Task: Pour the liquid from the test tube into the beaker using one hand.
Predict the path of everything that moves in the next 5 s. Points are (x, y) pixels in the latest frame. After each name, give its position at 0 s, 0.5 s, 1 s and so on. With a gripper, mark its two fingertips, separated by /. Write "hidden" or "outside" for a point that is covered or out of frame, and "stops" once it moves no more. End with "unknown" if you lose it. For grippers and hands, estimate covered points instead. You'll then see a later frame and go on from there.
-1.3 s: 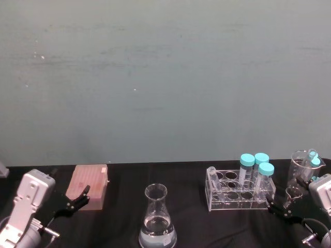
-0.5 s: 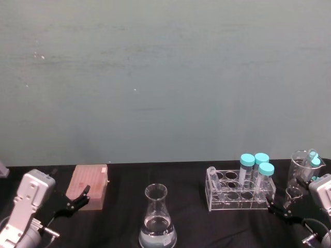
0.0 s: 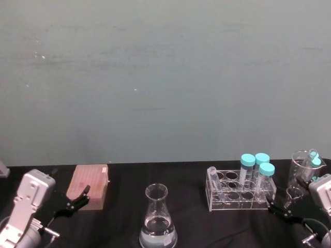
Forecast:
right gripper: (267, 196)/(297, 178) (252, 194)/(279, 174) (237, 193)/(262, 171) (223, 191)/(246, 167) (214, 189)/(237, 166) (205, 186)/(229, 165) (200, 185)/(223, 165) (200, 186)/(222, 167) (201, 185)/(219, 168) (206, 182)/(218, 173) (208, 180)/(219, 175)

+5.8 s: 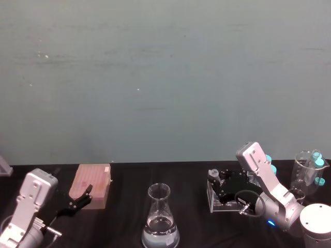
clear uncapped test tube: (218, 185) (217, 183) (218, 182) (217, 175) (216, 161) (194, 163) (191, 164) (188, 165) (184, 165) (182, 165) (179, 164)
right gripper: (209, 177)/(220, 173) (208, 176)/(219, 171) (209, 174)/(220, 169) (208, 165)/(219, 160) (207, 150)/(218, 144) (183, 154)/(192, 146) (179, 162)/(185, 151) (175, 169)/(177, 156) (172, 173)/(172, 160) (170, 176)/(169, 163) (168, 176)/(166, 164)

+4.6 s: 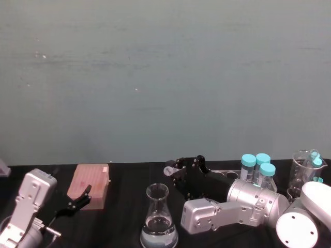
clear uncapped test tube: (181, 165) (178, 164) (177, 162) (177, 161) (178, 160) (178, 160) (177, 160) (176, 161) (176, 161) (176, 162) (186, 158)
right gripper: (170, 176)/(168, 163) (168, 176)/(165, 164) (167, 176)/(164, 164) (168, 176)/(164, 163) (169, 176)/(164, 164) (169, 177)/(164, 165) (169, 178)/(164, 166) (168, 179)/(163, 167) (168, 180)/(162, 168) (168, 181)/(162, 169) (177, 166)/(178, 155)

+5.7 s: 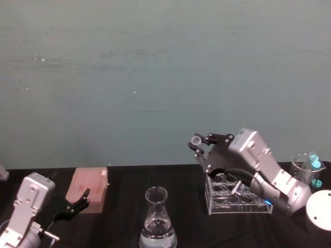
clear uncapped test tube: (201, 153) (217, 153) (227, 157) (228, 155) (230, 155) (232, 158) (230, 163) (228, 166) (227, 168) stops
right gripper: (190, 145)/(199, 136) (210, 143)/(221, 137) (223, 145)/(235, 142) (227, 140)/(239, 138) (229, 140)/(242, 138) (230, 143)/(243, 141) (228, 148)/(240, 146) (226, 151)/(239, 149) (224, 153)/(237, 151) (222, 155)/(235, 153) (224, 157)/(236, 155)

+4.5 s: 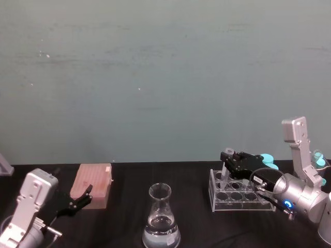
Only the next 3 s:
clear uncapped test tube: (226, 169) (228, 171) (224, 180) (222, 183) (219, 184) stops
right gripper: (222, 155)/(235, 153) (224, 157)/(236, 155) (222, 158)/(233, 154) (219, 159)/(235, 152) (215, 160)/(238, 151) stops

